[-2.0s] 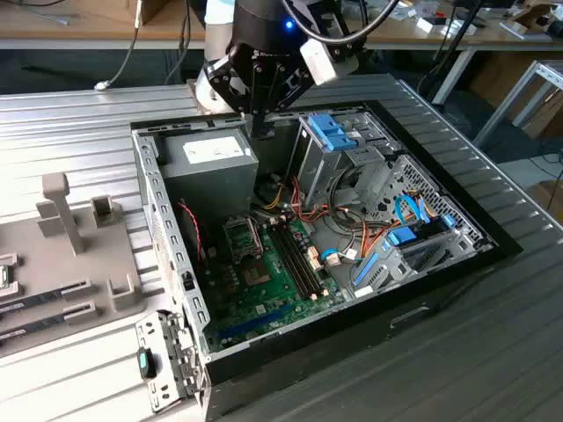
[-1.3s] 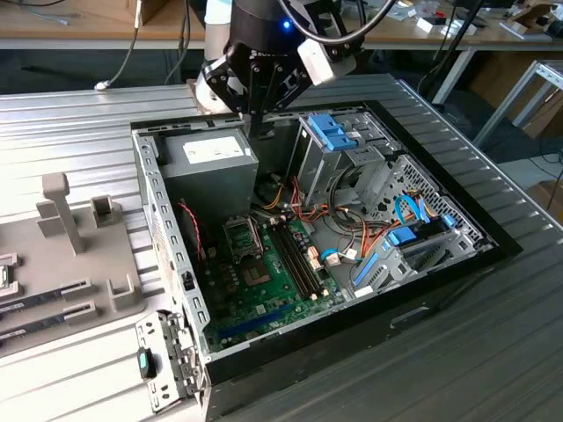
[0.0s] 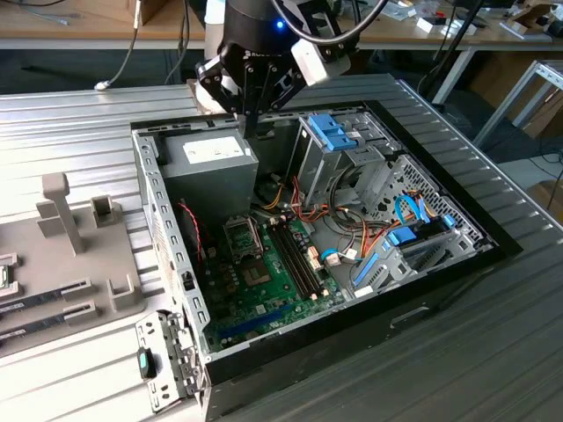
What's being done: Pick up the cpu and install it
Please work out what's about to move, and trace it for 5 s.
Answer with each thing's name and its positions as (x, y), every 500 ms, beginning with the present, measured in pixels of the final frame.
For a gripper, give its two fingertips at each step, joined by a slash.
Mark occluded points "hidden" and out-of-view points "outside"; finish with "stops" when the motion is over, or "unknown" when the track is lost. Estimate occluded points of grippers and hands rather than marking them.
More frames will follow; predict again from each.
gripper: (246, 133)/(245, 133) (245, 133)/(244, 133) (244, 133)/(243, 133) (242, 134)/(242, 134) (242, 134)/(241, 134) (240, 134)/(240, 134) (239, 135)/(239, 135) (238, 135)/(237, 135) (236, 135)/(236, 135) stops

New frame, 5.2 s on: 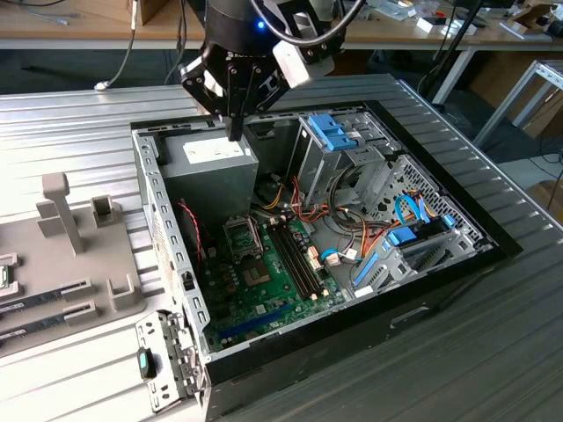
gripper: (233, 135)/(232, 135) (231, 135)/(231, 136) (229, 136)/(229, 136) (227, 136)/(227, 136) (225, 136)/(224, 136) (222, 137)/(222, 137) (220, 137)/(219, 137) (218, 137)/(217, 137) (216, 137)/(215, 137) stops

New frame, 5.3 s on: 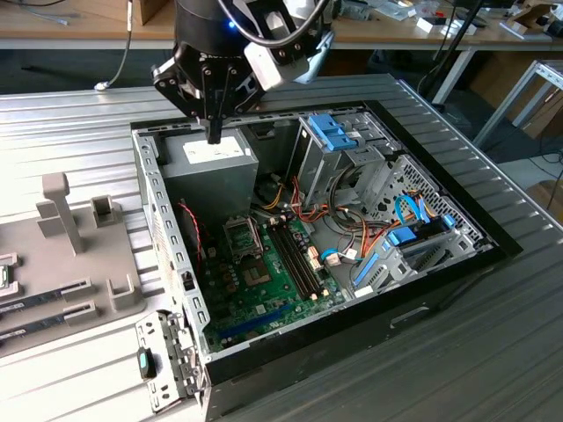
gripper: (212, 138)/(211, 138) (211, 138)/(210, 138) (210, 138)/(209, 138) (209, 138)/(208, 138) (208, 138)/(208, 138) (206, 139)/(205, 139) (202, 139)/(202, 139) (197, 140)/(196, 140) (194, 140)/(193, 140) stops

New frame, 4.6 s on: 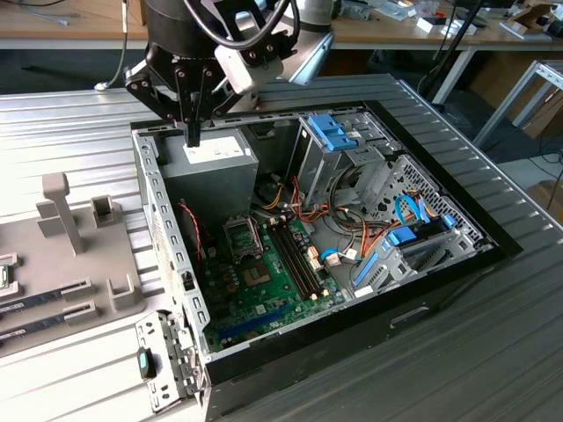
gripper: (191, 141)/(190, 141) (189, 141)/(189, 141) (188, 141)/(187, 141) (186, 142)/(185, 142) (183, 142)/(183, 142) (182, 142)/(181, 142) (179, 143)/(179, 143) (177, 143)/(176, 143) (174, 144)/(173, 144) (172, 144)/(171, 144) (169, 144)/(168, 144)

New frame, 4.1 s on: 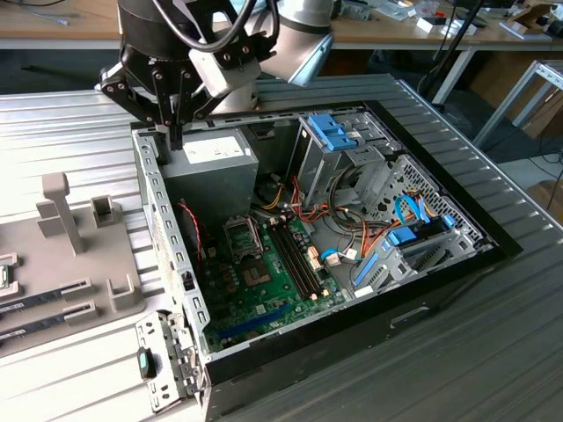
gripper: (174, 144)/(173, 144) (171, 144)/(171, 144) (168, 144)/(168, 144) (166, 145)/(165, 145) (163, 145)/(163, 145) (161, 145)/(161, 145) (159, 146)/(158, 146) (156, 146)/(156, 146) (153, 147)/(152, 147) (149, 147)/(149, 147) (146, 148)/(146, 148)

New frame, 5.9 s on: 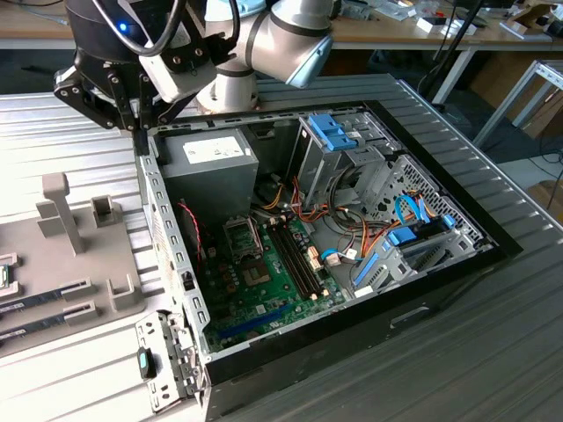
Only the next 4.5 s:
gripper: (140, 149)/(139, 149) (136, 149)/(136, 149) (133, 150)/(133, 150) (131, 150)/(130, 150) (128, 150)/(128, 150) (126, 151)/(125, 151) (123, 151)/(122, 151) (119, 152)/(119, 152) (117, 152)/(116, 152) (114, 153)/(113, 153)

